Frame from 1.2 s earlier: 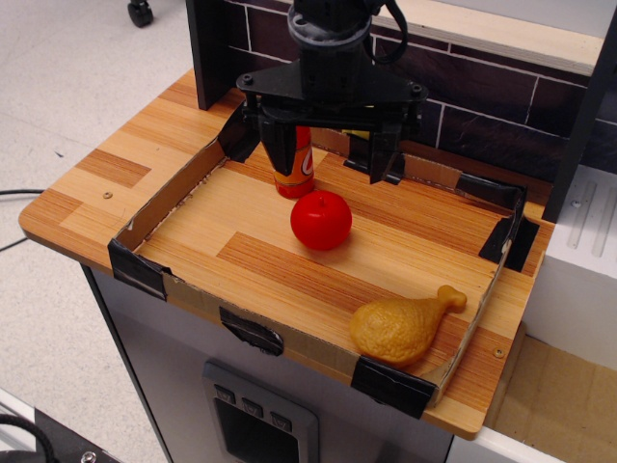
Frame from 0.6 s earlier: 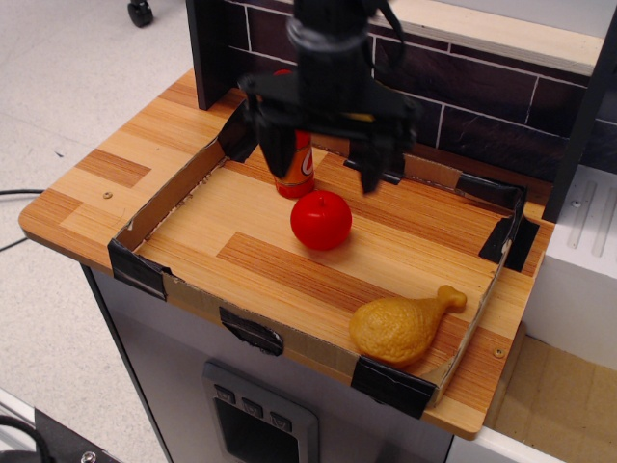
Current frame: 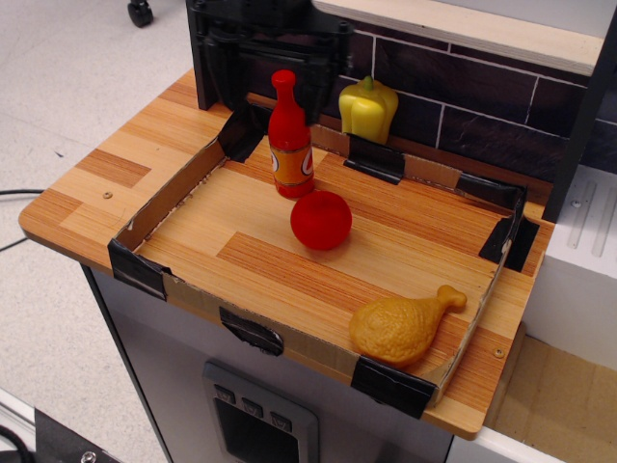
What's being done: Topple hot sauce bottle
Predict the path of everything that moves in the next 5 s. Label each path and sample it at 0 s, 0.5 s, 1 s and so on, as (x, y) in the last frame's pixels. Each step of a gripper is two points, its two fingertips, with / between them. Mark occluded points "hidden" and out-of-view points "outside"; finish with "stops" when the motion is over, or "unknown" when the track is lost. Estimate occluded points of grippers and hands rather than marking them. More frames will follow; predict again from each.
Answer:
red hot sauce bottle: (290, 142) (290, 142) (292, 142) (293, 141) (285, 131) (282, 124) (284, 129) (275, 147) (240, 173) (230, 184) (229, 187)
black robot gripper: (232, 107)/(312, 122) (229, 106)/(304, 117) (252, 102)/(308, 110) (271, 100)/(308, 106) (256, 90)/(285, 94) (250, 87)/(277, 92) (249, 108)/(276, 114) (230, 160)/(257, 165) (199, 214)/(229, 219) (199, 245)/(229, 247) (190, 211)/(243, 217)

